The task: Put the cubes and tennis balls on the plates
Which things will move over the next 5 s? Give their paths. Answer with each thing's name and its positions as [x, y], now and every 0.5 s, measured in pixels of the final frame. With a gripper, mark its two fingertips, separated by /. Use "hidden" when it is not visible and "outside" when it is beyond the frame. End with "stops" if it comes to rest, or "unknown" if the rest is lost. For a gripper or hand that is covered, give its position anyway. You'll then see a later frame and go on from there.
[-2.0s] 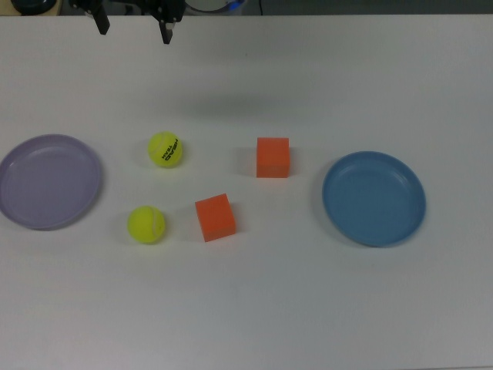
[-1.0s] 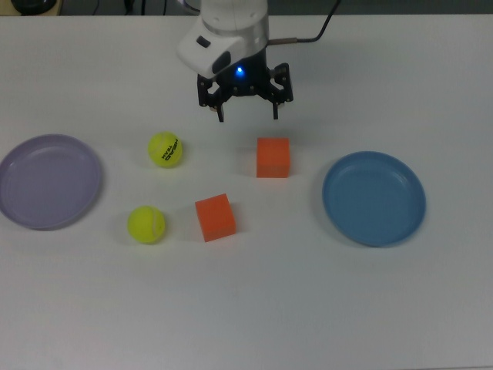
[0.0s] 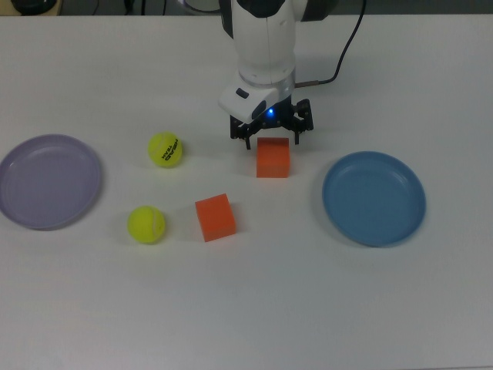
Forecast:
orange cube: [273, 157] [273, 157] [284, 163] [324, 167] [365, 184] [371, 189] [367, 193] stops
gripper: [253, 146]/[297, 141] [253, 154]/[296, 149] [265, 164]/[295, 160] [308, 167]/[342, 161] [349, 188]/[380, 184] [354, 191]/[387, 186] [348, 192]/[397, 188] [244, 206]/[294, 197] [189, 202]/[237, 187] [191, 205]/[238, 191] [194, 210]/[240, 198]

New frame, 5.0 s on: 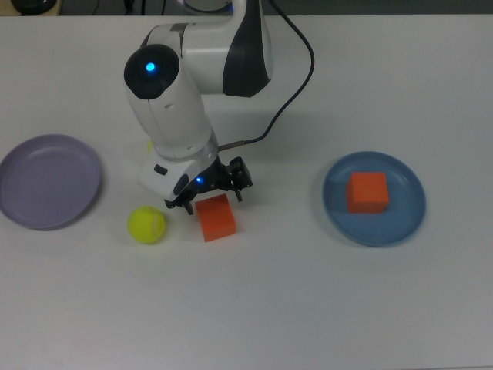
orange cube: [216, 217] [216, 217] [235, 213] [311, 186] [378, 168] [373, 172] [369, 174] stops
gripper: [194, 210]/[240, 198] [192, 219]/[236, 209] [215, 230]/[245, 223] [302, 193]/[336, 183] [361, 175]/[392, 165] [356, 181]/[386, 172] [350, 185]/[390, 174] [320, 126]/[372, 115] [185, 105]/[237, 106] [139, 115]/[184, 122] [146, 135]/[189, 141]

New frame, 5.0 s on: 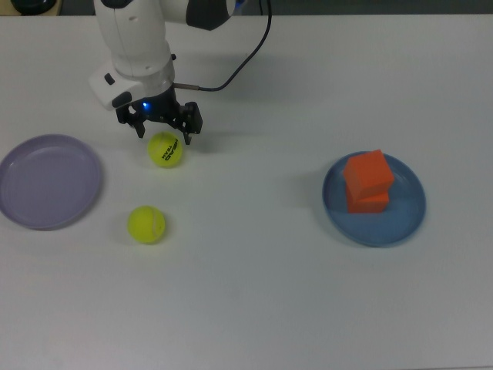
yellow tennis ball with black logo: [165, 150] [165, 150] [145, 153] [56, 150] [61, 171] [59, 185] stops
yellow tennis ball: [146, 224] [146, 224] [146, 224] [146, 224] [146, 224] [146, 224] [146, 224] [147, 225] [147, 227] [130, 226] [50, 202]
gripper: [146, 135]/[189, 141] [148, 146]/[188, 153] [135, 160]/[164, 166] [45, 155]/[72, 166] [57, 176]/[82, 187] [42, 179]/[80, 195] [89, 197]/[132, 207] [129, 210]/[171, 217] [137, 217]/[169, 223] [136, 222]/[164, 228] [38, 195]/[65, 206]

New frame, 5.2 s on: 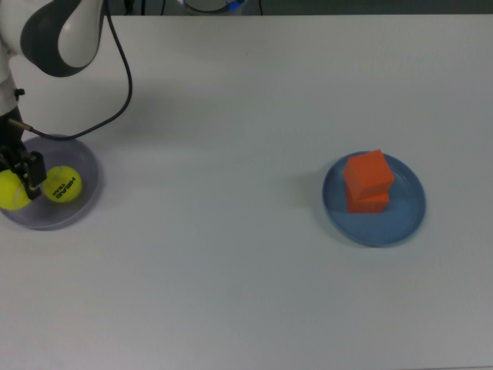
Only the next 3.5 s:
yellow tennis ball with black logo: [62, 184] [63, 184] [73, 180] [78, 179] stops
yellow tennis ball: [12, 190] [18, 186] [21, 188] stops
gripper: [13, 182]/[38, 195] [20, 177]/[42, 190] [18, 164]/[52, 182] [67, 105]/[113, 114] [123, 68]/[178, 76] [135, 63]/[190, 70] [146, 65]/[202, 71] [146, 61]/[202, 67]

